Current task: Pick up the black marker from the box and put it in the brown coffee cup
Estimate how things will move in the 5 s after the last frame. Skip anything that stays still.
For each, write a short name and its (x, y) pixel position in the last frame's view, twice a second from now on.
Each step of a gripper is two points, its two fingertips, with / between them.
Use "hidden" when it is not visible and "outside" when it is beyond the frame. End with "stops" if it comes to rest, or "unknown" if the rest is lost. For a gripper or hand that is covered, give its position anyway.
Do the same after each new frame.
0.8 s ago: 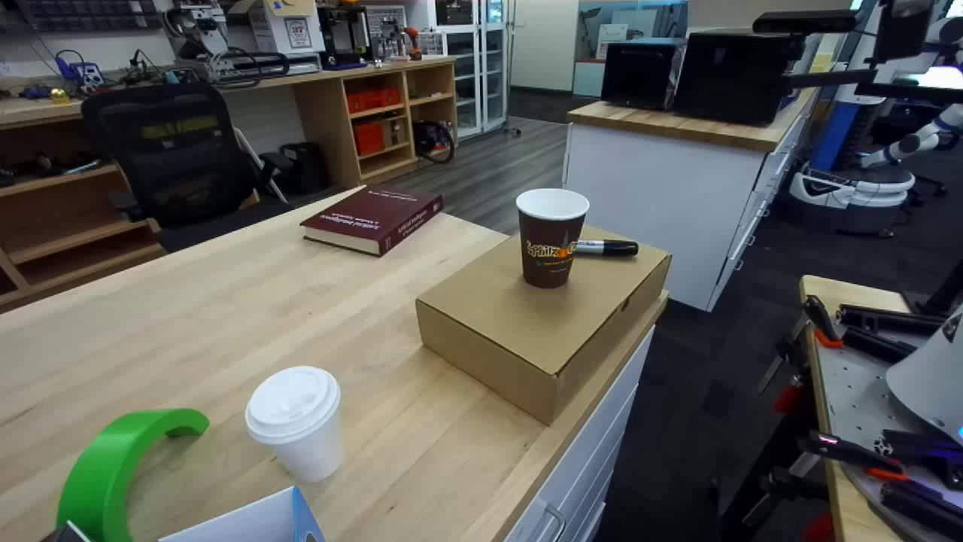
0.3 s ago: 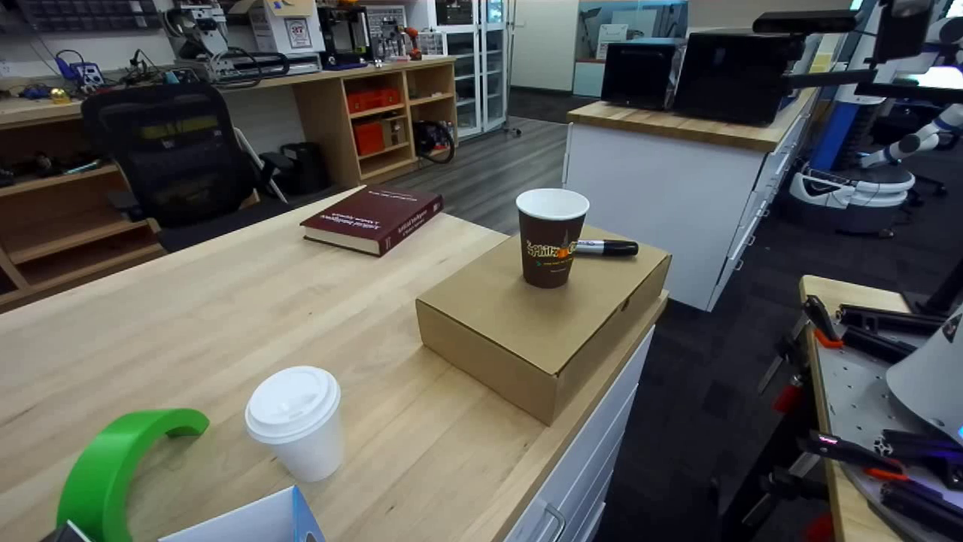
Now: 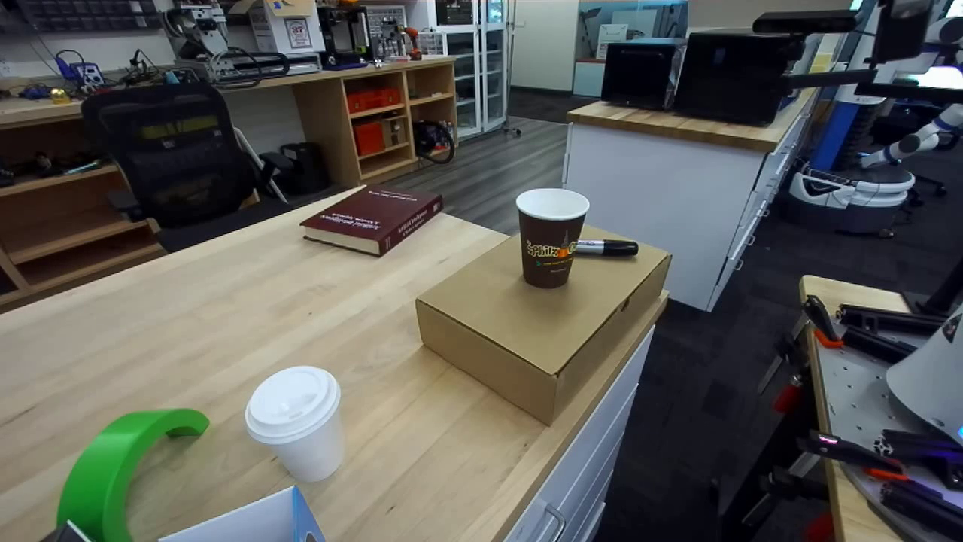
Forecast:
gripper: (883, 58)/(890, 60) (829, 62)/(836, 72) (740, 81)/(740, 101) (694, 71)/(701, 97) (693, 70)/(701, 96) (675, 84)/(684, 110) (647, 109)/(656, 136) (622, 152)/(631, 182) (611, 177)/(621, 207) (610, 204)/(623, 236) (612, 226)/(627, 259)

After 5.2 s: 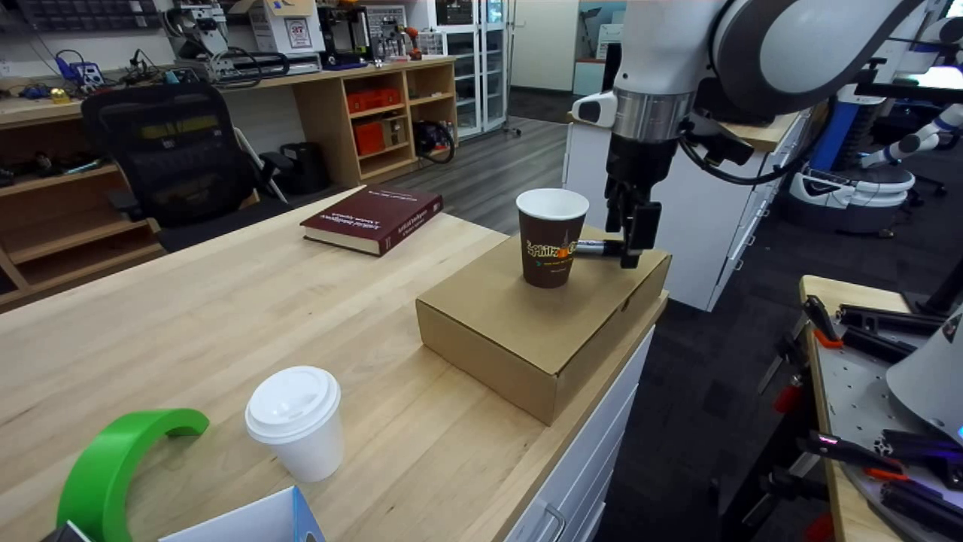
black marker: (599, 247) (599, 247) (599, 244) (604, 202) (619, 161) (631, 110) (640, 76) (621, 101) (592, 142) (573, 172) (564, 197)
gripper: (612, 231)/(627, 264) (609, 241)/(616, 261) (610, 244)/(613, 254) (615, 204)/(619, 215) (640, 161)/(645, 172) (653, 106)/(659, 117) (663, 66)/(673, 76) (647, 74)/(661, 85) (611, 122)/(626, 133) (588, 142)/(603, 152) (573, 158)/(600, 173)

